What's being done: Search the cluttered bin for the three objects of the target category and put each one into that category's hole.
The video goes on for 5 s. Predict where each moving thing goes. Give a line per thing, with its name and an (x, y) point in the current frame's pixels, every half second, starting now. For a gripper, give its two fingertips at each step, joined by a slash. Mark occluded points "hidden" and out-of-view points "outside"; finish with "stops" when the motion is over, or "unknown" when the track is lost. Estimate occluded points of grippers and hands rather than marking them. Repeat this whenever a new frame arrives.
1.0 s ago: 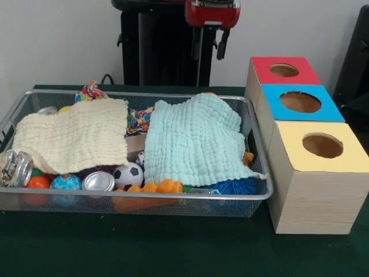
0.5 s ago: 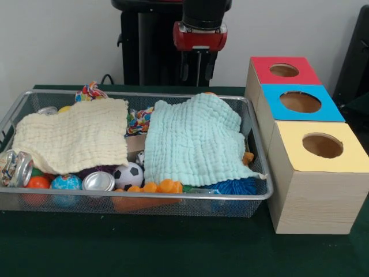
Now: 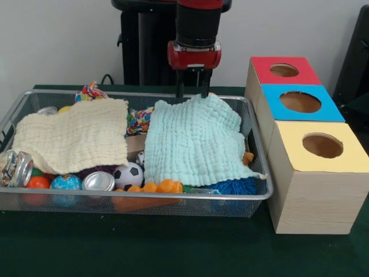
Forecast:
gripper: (199, 96)/(182, 98) (200, 117)/(182, 119) (202, 131)/(185, 133) (205, 136)/(188, 139) (201, 127)/(183, 130) (188, 111)/(188, 111) (193, 111)/(192, 111) (203, 112)/(185, 115) (208, 120)/(191, 125) (201, 133)/(194, 135) (194, 135)/(194, 135)

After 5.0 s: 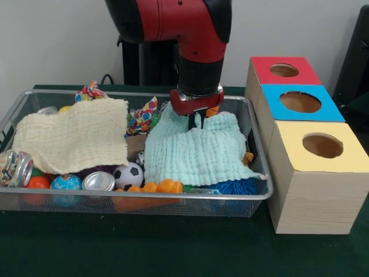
mint green cloth: (195, 147) (190, 142) (177, 128) (162, 113) (142, 93) (111, 84) (100, 88) (119, 106) (130, 147) (124, 177) (123, 178)
gripper: (194, 135)/(194, 135) (181, 115)/(181, 115) (163, 77)/(163, 77) (153, 61)/(153, 61) (129, 44)/(129, 44) (90, 35)/(90, 35) (88, 48)/(88, 48) (124, 94)/(124, 94) (151, 111)/(145, 112) (160, 106)/(136, 112) (178, 102)/(156, 108)

